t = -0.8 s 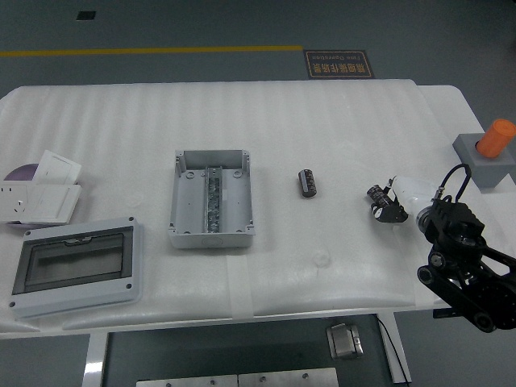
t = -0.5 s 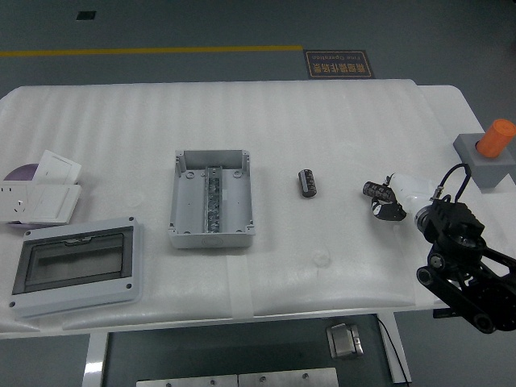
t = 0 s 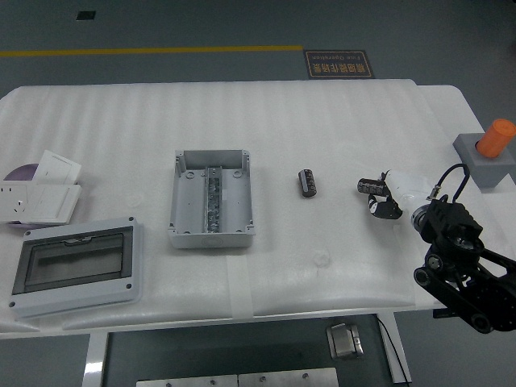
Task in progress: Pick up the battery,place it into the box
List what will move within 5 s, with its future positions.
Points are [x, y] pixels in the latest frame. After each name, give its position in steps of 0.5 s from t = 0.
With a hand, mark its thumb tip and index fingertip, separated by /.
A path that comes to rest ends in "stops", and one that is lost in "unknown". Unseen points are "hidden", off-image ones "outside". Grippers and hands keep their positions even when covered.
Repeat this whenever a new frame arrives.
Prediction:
black cylindrical battery: [373, 187] [369, 188] [355, 179] [282, 172] [230, 179] [196, 198] [183, 206] stops
black cylindrical battery: [307, 183] [307, 183] [307, 183] hidden hidden hidden [307, 183] [307, 183] [307, 183] [308, 182] [304, 172]
right robot hand: [371, 197]/[379, 180] [366, 197]/[377, 180] [350, 188]/[363, 171] [279, 183]/[289, 162] [230, 191]/[234, 167] [227, 187]/[228, 150] [284, 184]/[285, 140] [305, 197]/[305, 157] [304, 200]/[304, 160] [307, 197]/[308, 164] [305, 188]/[307, 155]

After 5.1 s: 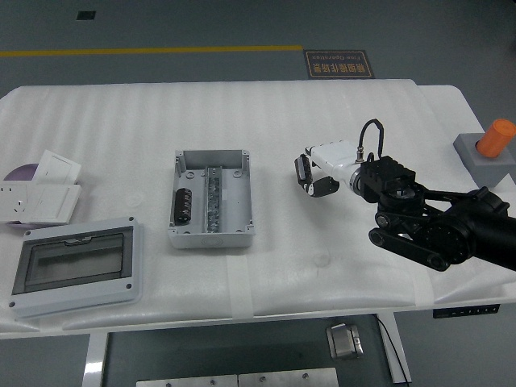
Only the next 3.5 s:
black cylindrical battery: [303, 169] [239, 150] [212, 202] [207, 220] stops
right robot hand: [304, 185]/[306, 152] [239, 168]/[243, 132] [229, 190]/[225, 143] [318, 142]/[328, 97] [382, 134]/[404, 96] [402, 141]/[427, 107] [394, 143]/[421, 110] [380, 139]/[409, 114]

